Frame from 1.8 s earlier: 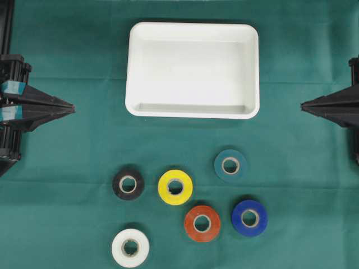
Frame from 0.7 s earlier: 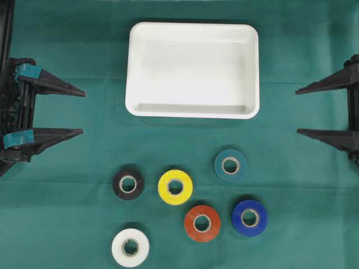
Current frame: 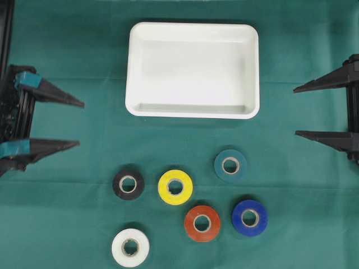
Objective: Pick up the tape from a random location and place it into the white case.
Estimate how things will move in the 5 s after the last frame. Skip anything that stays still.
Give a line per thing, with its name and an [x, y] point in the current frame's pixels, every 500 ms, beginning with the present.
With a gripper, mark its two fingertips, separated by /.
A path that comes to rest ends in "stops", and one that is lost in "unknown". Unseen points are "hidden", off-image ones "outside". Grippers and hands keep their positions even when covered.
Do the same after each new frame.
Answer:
robot's left gripper: [86, 101]/[78, 148] [84, 128]/[70, 176] [114, 135]/[101, 183] [162, 149]/[150, 197] [185, 155]/[174, 203] [183, 161]/[175, 205] [175, 164]/[168, 206] [177, 165]/[170, 208] [178, 166]/[171, 209] [178, 169]/[171, 210] [180, 173]/[173, 211]
robot's right gripper: [301, 137]/[296, 87] [301, 137]/[296, 87] [300, 137]/[296, 87] [300, 137]/[296, 87] [300, 137]/[295, 88] [299, 138]/[295, 88] [299, 138]/[295, 89] [296, 139]/[291, 90] stops

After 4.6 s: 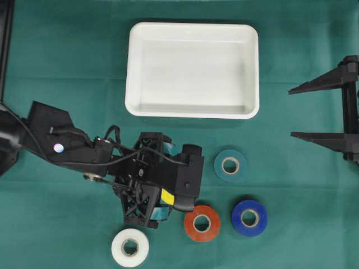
yellow tape roll: [175, 187] [175, 187] [175, 187] [175, 187] [175, 187] [175, 187] [175, 187] [174, 183] [172, 179] [170, 175] [170, 175]
robot's left gripper: [178, 170]/[171, 210] [181, 174]/[174, 212] [179, 179]/[173, 215] [178, 183]/[171, 218] [178, 184]/[172, 218] [175, 196]/[174, 205] [176, 196]/[174, 205] [177, 194]/[175, 204] [181, 192]/[178, 203] [171, 186]/[169, 198] [171, 185]/[168, 198]
robot's right gripper: [296, 138]/[291, 89] [292, 139]/[288, 91] [290, 140]/[286, 92] [287, 141]/[283, 94] stops

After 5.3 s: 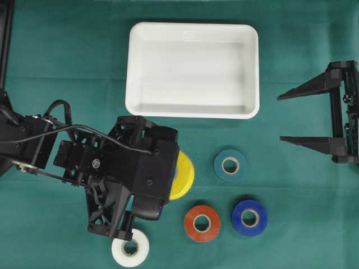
yellow tape roll: [169, 175] [177, 138] [183, 103] [188, 67] [193, 32] [193, 31] [198, 39] [193, 46] [186, 54] [184, 61] [188, 67]
robot's left gripper: [171, 185]/[168, 198] [177, 156]/[176, 168] [195, 89]/[195, 100] [201, 43]/[202, 54] [200, 37]/[202, 47] [200, 37]/[202, 47] [202, 42]/[204, 52] [200, 50]/[202, 59] [188, 60]/[190, 68] [189, 66]/[191, 74] [192, 63]/[197, 83]

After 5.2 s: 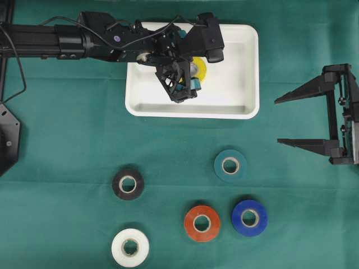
robot's left gripper: [193, 56]/[200, 88] [187, 54]/[195, 87] [184, 38]/[192, 76] [188, 55]/[194, 95] [185, 86]/[184, 129] [135, 74]/[134, 122] [72, 65]/[72, 115] [63, 84]/[61, 130] stops
robot's right gripper: [281, 144]/[277, 98] [281, 144]/[277, 98] [281, 144]/[277, 98] [281, 144]/[277, 98] [281, 144]/[277, 99] [286, 143]/[282, 97] [287, 143]/[283, 96] [288, 143]/[283, 97] [297, 173]/[285, 126] [291, 177]/[279, 131] [263, 183]/[251, 137]

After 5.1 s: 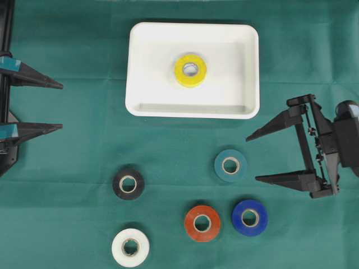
robot's right gripper: [260, 183]/[248, 137] [256, 184]/[245, 138] [250, 185]/[243, 143] [250, 187]/[242, 145] [250, 186]/[242, 145] [250, 187]/[242, 145] [243, 190]/[236, 151] [237, 195]/[231, 158] [232, 196]/[226, 162] [232, 197]/[227, 162] [230, 186]/[229, 172]

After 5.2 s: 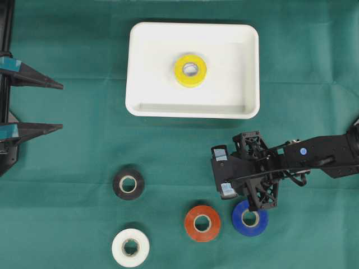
teal tape roll: hidden hidden hidden hidden [244, 144] [244, 144] [244, 144] [243, 140] hidden [255, 47] [251, 36]
robot's right gripper: [230, 186]/[229, 173] [233, 185]/[231, 172] [235, 182]/[233, 168] [242, 175]/[240, 158] [248, 167]/[246, 149] [248, 167]/[246, 149] [248, 167]/[246, 149] [247, 163]/[245, 145] [244, 122]/[245, 104] [248, 68]/[253, 52] [240, 57]/[245, 41]

